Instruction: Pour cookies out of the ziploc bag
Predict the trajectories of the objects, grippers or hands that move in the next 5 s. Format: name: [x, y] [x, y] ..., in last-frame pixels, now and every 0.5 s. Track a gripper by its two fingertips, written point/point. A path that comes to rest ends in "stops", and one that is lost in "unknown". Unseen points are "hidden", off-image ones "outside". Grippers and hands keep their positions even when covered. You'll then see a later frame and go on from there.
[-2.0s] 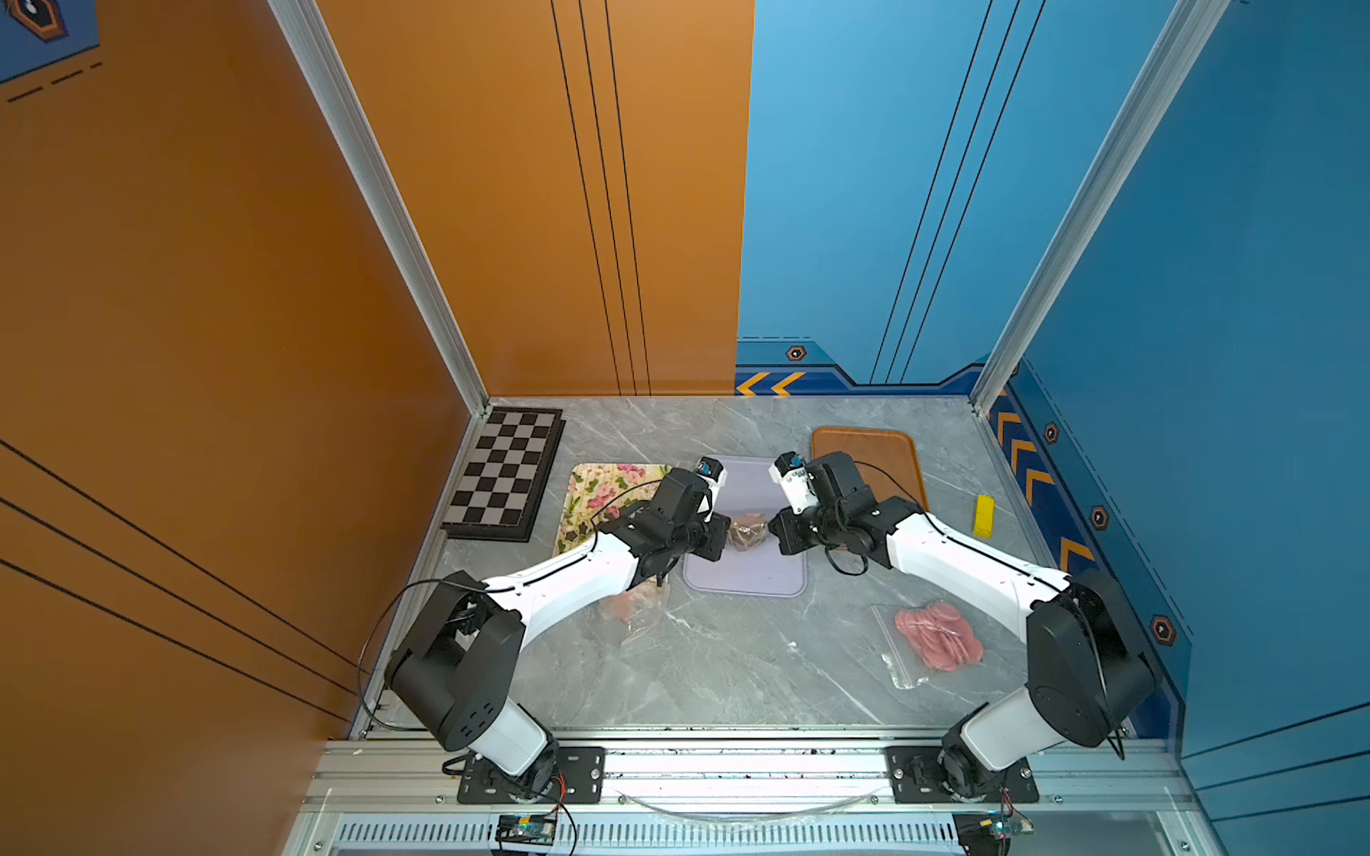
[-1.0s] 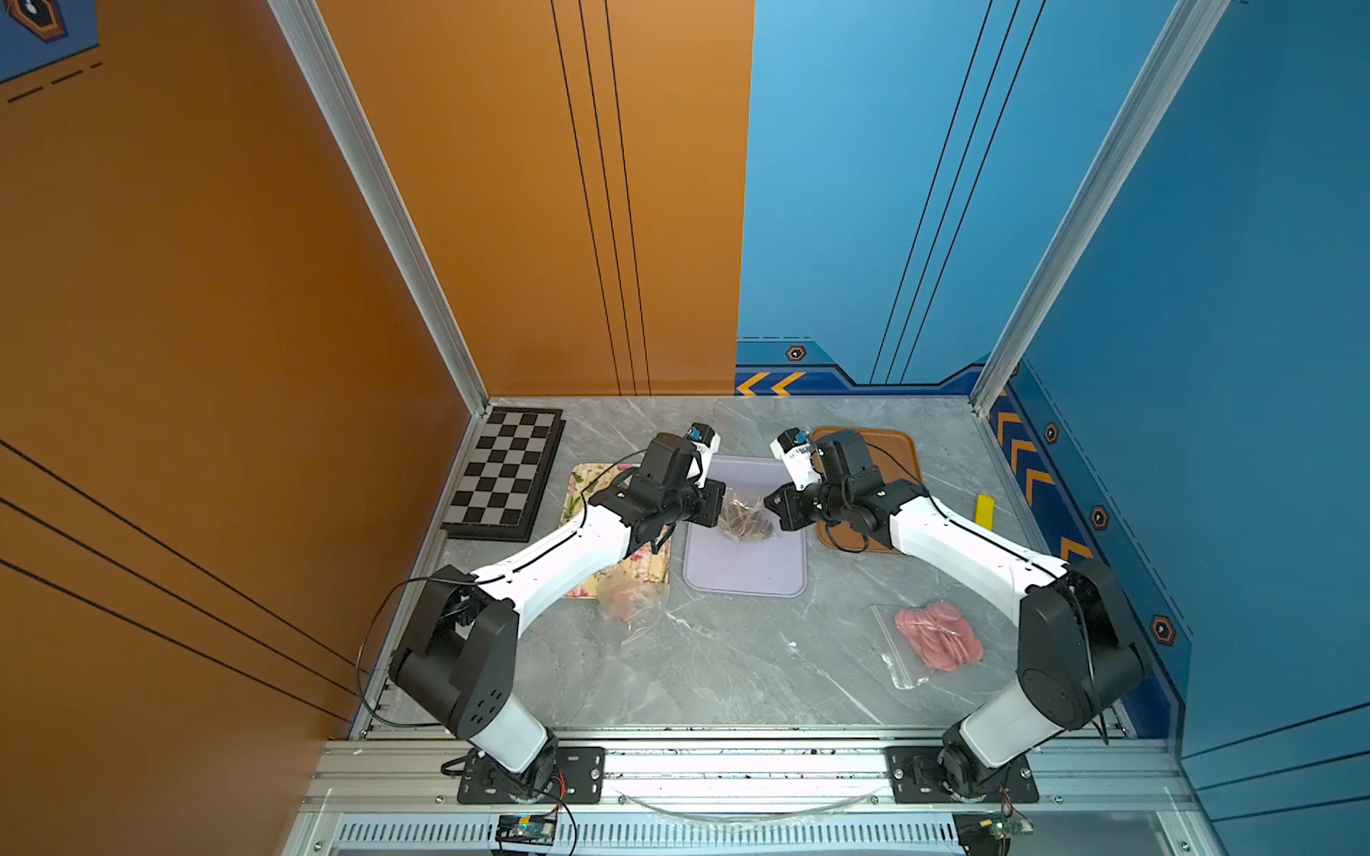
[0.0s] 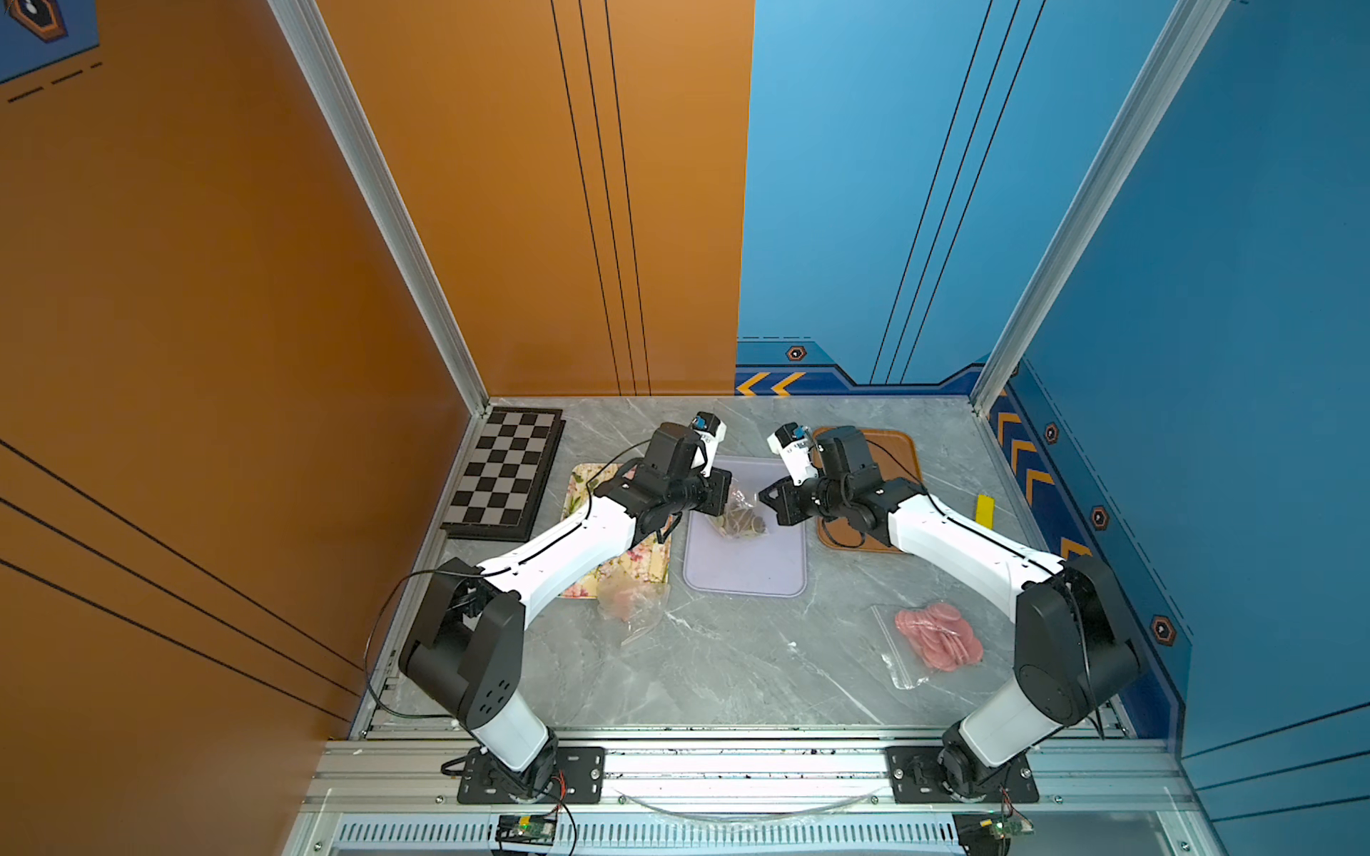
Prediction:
clear ziploc bag for assorted cookies: [741, 509] [743, 508] [747, 506] [750, 504] [752, 502] [759, 491] [738, 514] [643, 566] [624, 589] [626, 606] hidden
robot's left gripper: [728, 481]/[728, 481] [733, 478]/[734, 478] [736, 470]/[736, 470] [740, 473]/[740, 473] [741, 473]/[742, 473] [745, 472]/[745, 472] [739, 493]/[739, 493] [630, 555]/[631, 555] [613, 610]/[613, 610] [645, 653]/[646, 653] [546, 596]/[547, 595]
robot's right gripper: [761, 496]/[761, 495] [760, 488]/[761, 488] [759, 488]/[760, 488] [760, 488]/[761, 488] [763, 487]/[764, 487] [764, 500]/[803, 487] [803, 543]/[844, 535] [816, 603]/[854, 598] [815, 614]/[853, 608] stops

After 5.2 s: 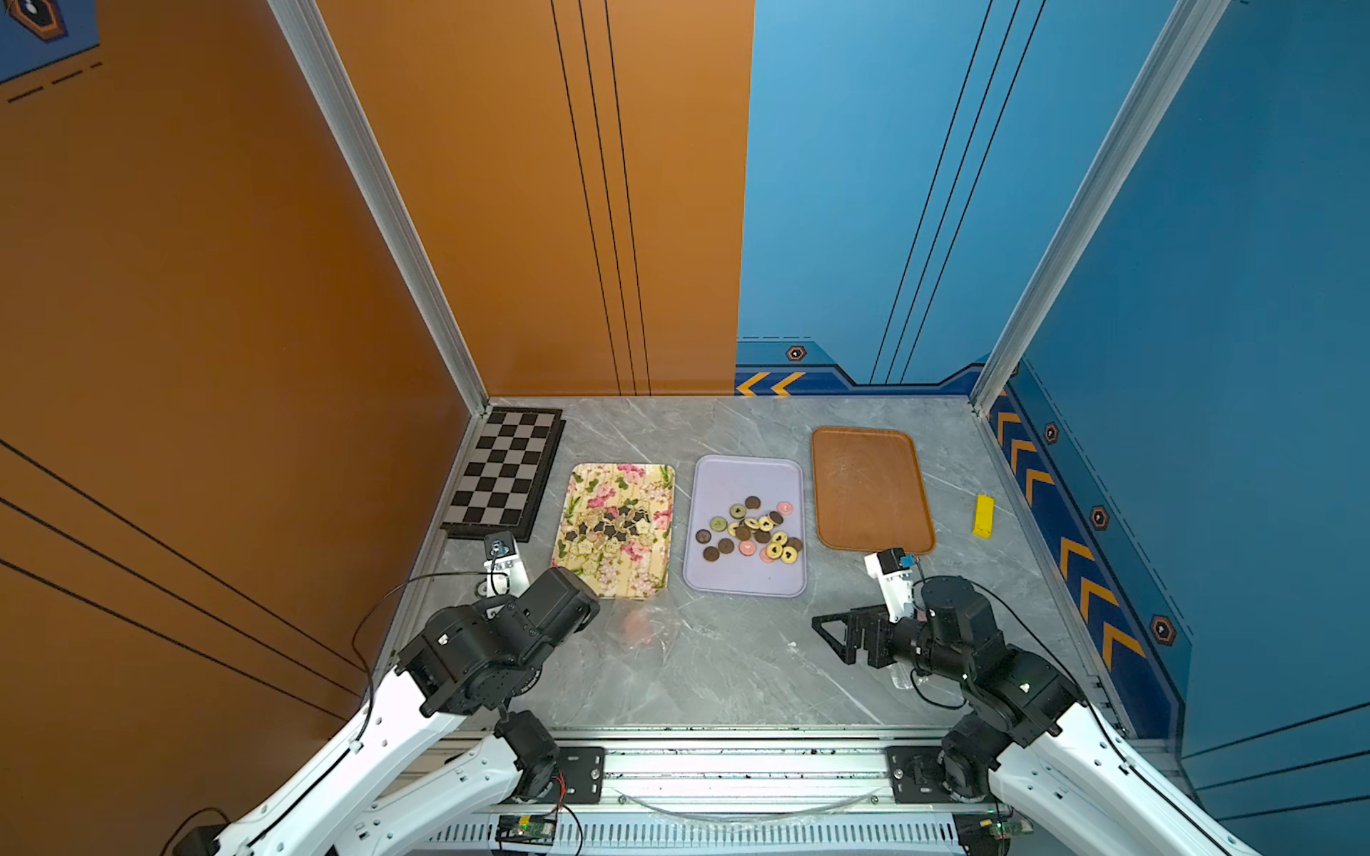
robot's left gripper: [522, 604]/[523, 604] [568, 656]/[569, 656] [574, 657]/[606, 654] [652, 610]/[693, 624] [737, 596]/[769, 607] [729, 594]/[758, 598] [719, 589]/[747, 590] [718, 590]/[746, 590] [731, 545]/[757, 558] [721, 555]/[747, 572] [708, 569]/[735, 584]
robot's right gripper: [813, 623]/[850, 616] [813, 626]/[850, 618] [825, 619]/[871, 622] [854, 628]/[910, 636] [871, 640]/[923, 644] [876, 647]/[924, 648] [887, 653]/[923, 651] [903, 657]/[907, 657] [897, 642]/[899, 642] [863, 659]/[910, 651] [889, 648]/[899, 646]

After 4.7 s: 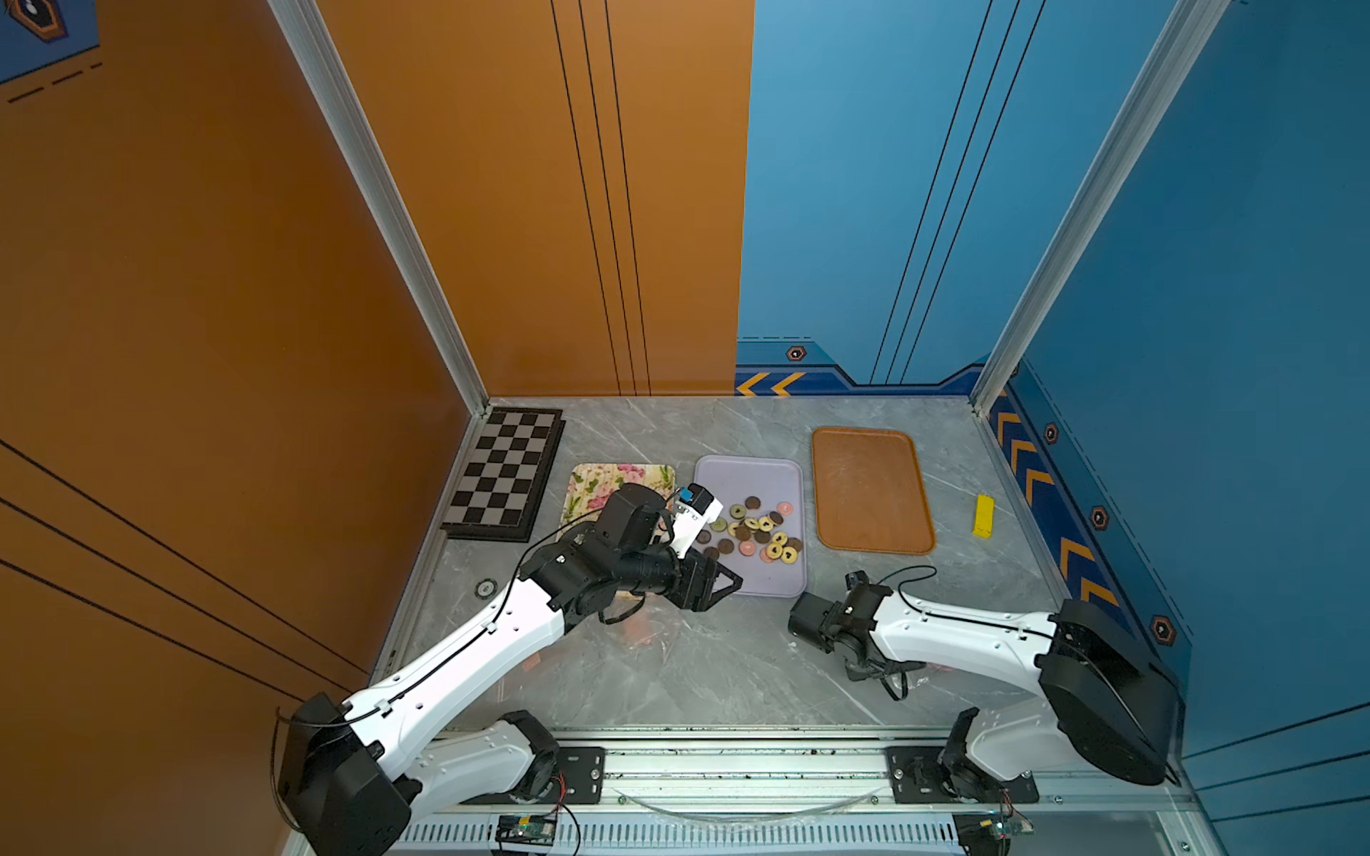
ziploc bag of pink cookies: [929, 640] [927, 644] [899, 636] [858, 630] [845, 629] [842, 630] [839, 632] stops
robot's left gripper: [713, 566]/[739, 583] [706, 566]/[733, 582] [752, 565]/[771, 594] [814, 615]/[828, 654] [838, 602]/[853, 638] [844, 596]/[858, 630] [820, 610]/[833, 641] [818, 603]/[832, 636] [829, 613]/[837, 629] [831, 617]/[831, 618] [815, 622]/[815, 622]
robot's right gripper: [871, 657]/[911, 648] [893, 644]/[895, 644] [873, 620]/[875, 620] [854, 613]/[855, 613] [845, 616]/[846, 616] [847, 615]/[848, 615] [842, 614]/[843, 614] [836, 618]/[837, 618] [829, 615]/[830, 615] [828, 612]/[831, 613] [845, 606]/[864, 612]

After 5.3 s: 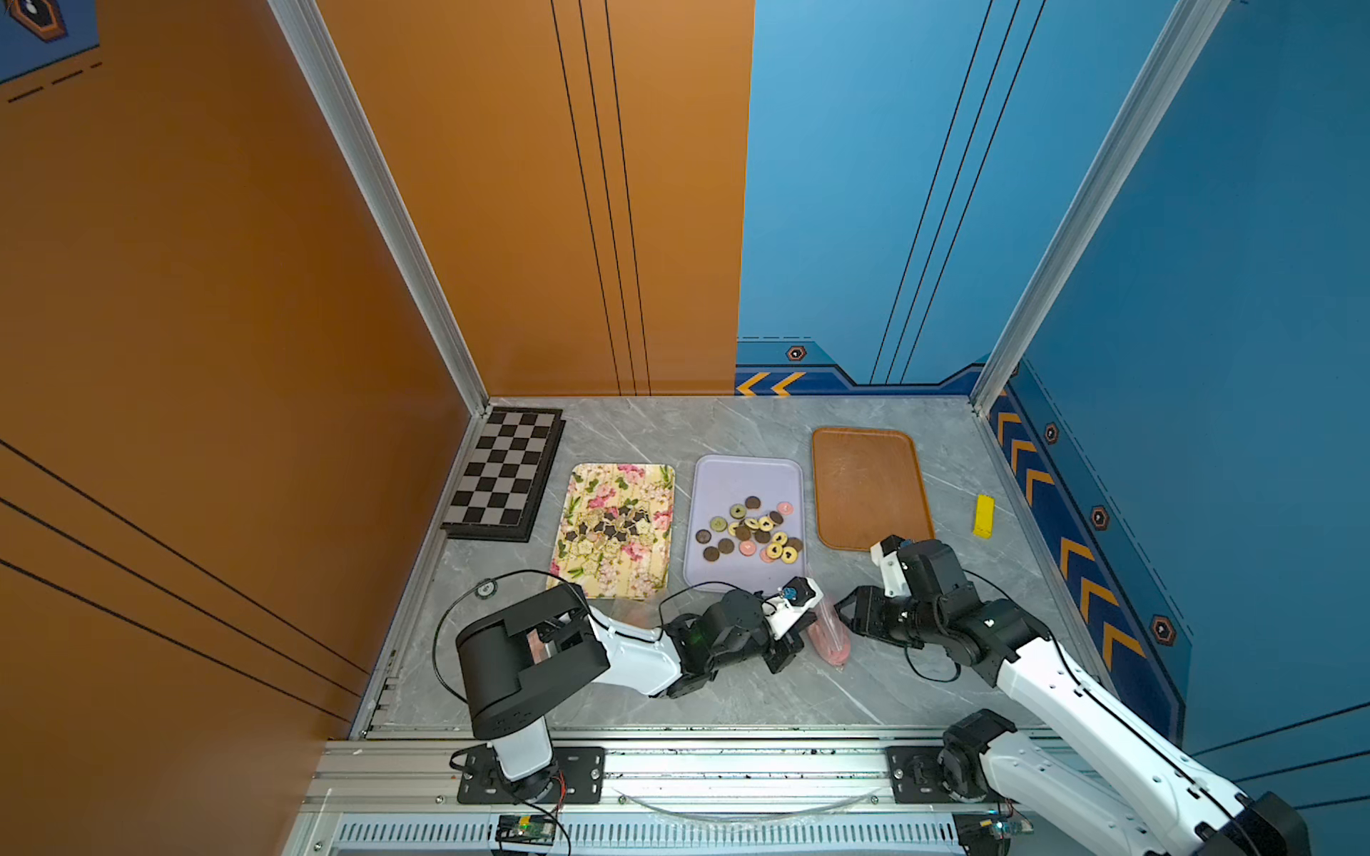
robot's right gripper: [833, 610]/[854, 617] [808, 604]/[830, 610] [810, 608]/[811, 608] [828, 612]/[830, 612] [817, 616]/[835, 621] [801, 621]/[816, 624] [813, 618]/[814, 618] [840, 626]/[841, 626] [832, 624]/[833, 624] stops

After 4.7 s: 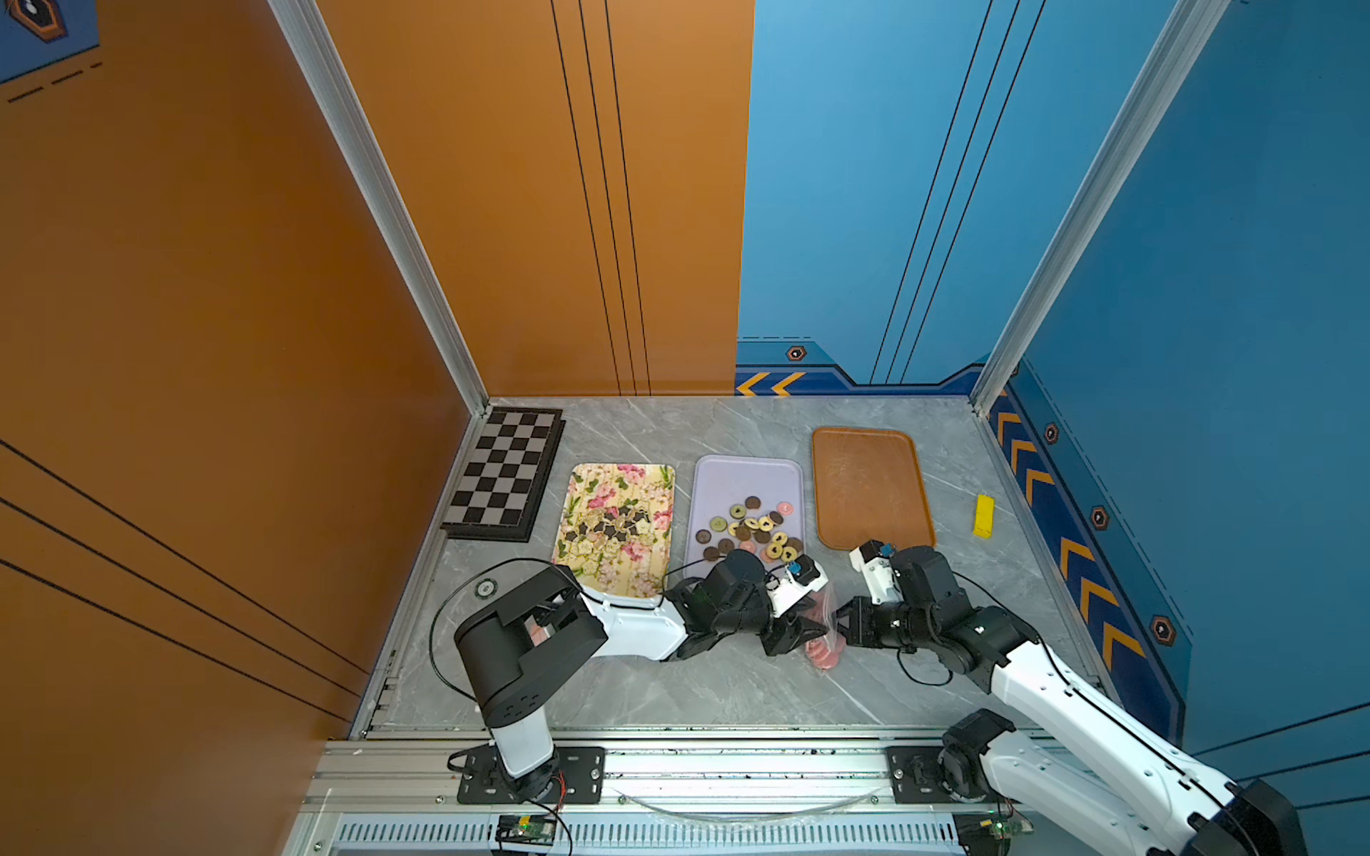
robot's left gripper: [816, 607]/[827, 631] [819, 623]/[820, 624] [818, 609]/[818, 610] [792, 611]/[792, 612] [793, 595]/[804, 609] [802, 604]/[815, 627] [810, 616]/[820, 639] [810, 622]/[811, 623] [805, 608]/[805, 608] [804, 609]/[805, 609] [781, 616]/[782, 616]
robot's right gripper: [827, 621]/[828, 621] [823, 618]/[824, 618] [836, 613]/[837, 613] [864, 614]/[865, 614] [836, 621]/[837, 621] [827, 626]/[827, 626] [818, 622]/[818, 622] [816, 622]/[817, 622] [831, 611]/[832, 611] [842, 612]/[843, 612] [871, 614]/[872, 615]

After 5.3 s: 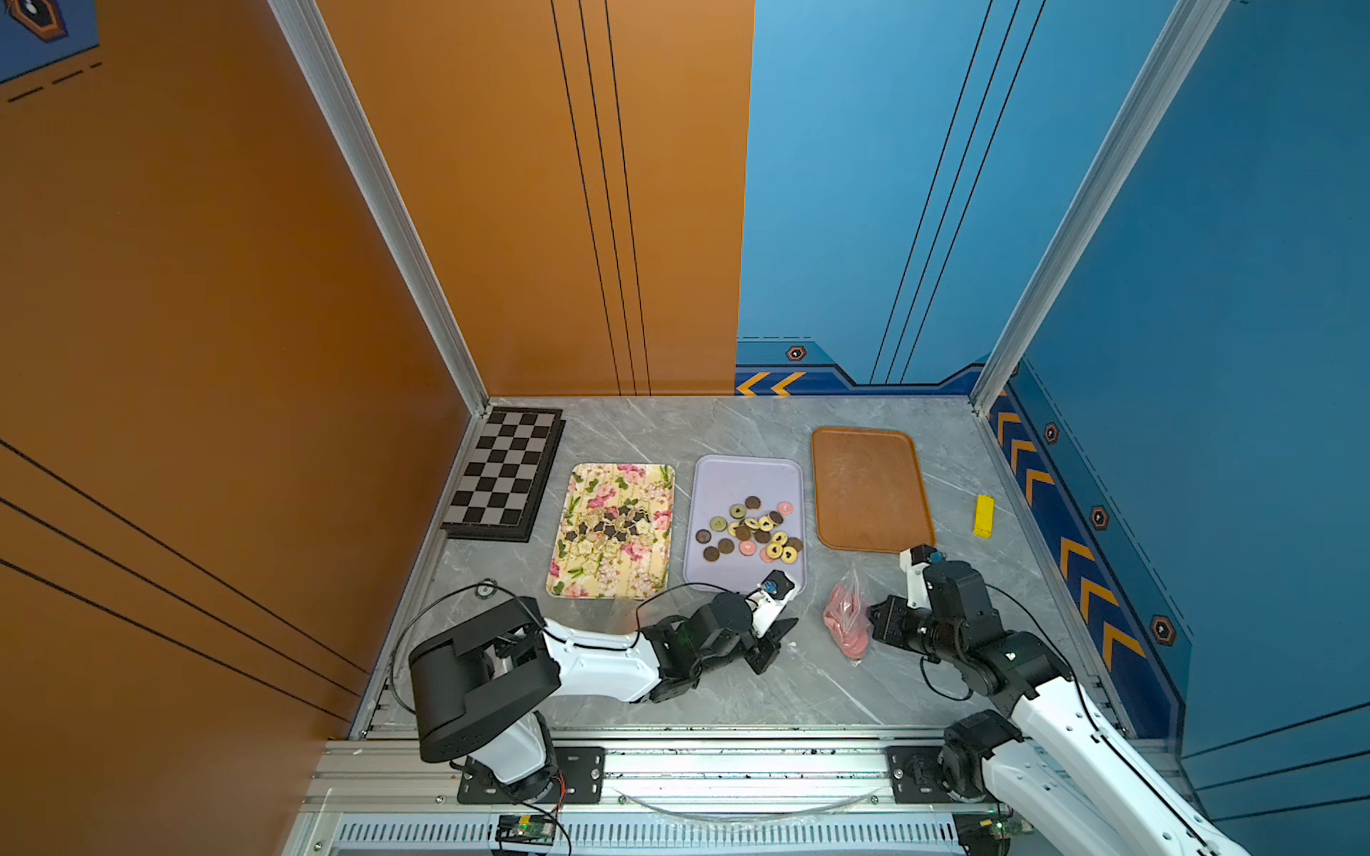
robot's left gripper: [786, 608]/[797, 621] [816, 576]/[834, 589] [809, 593]/[828, 604] [816, 593]/[834, 603] [821, 604]/[825, 606] [820, 589]/[821, 589] [821, 593]/[821, 593] [820, 591]/[821, 592] [818, 586]/[818, 586] [819, 612]/[820, 612] [850, 589]/[875, 598]
robot's right gripper: [867, 612]/[868, 613] [855, 605]/[856, 606] [853, 607]/[854, 608] [851, 607]/[852, 607] [848, 606]/[849, 606] [862, 596]/[863, 597] [847, 589]/[867, 591] [841, 590]/[849, 590] [855, 584]/[856, 584] [842, 600]/[843, 600] [881, 583]/[883, 583]

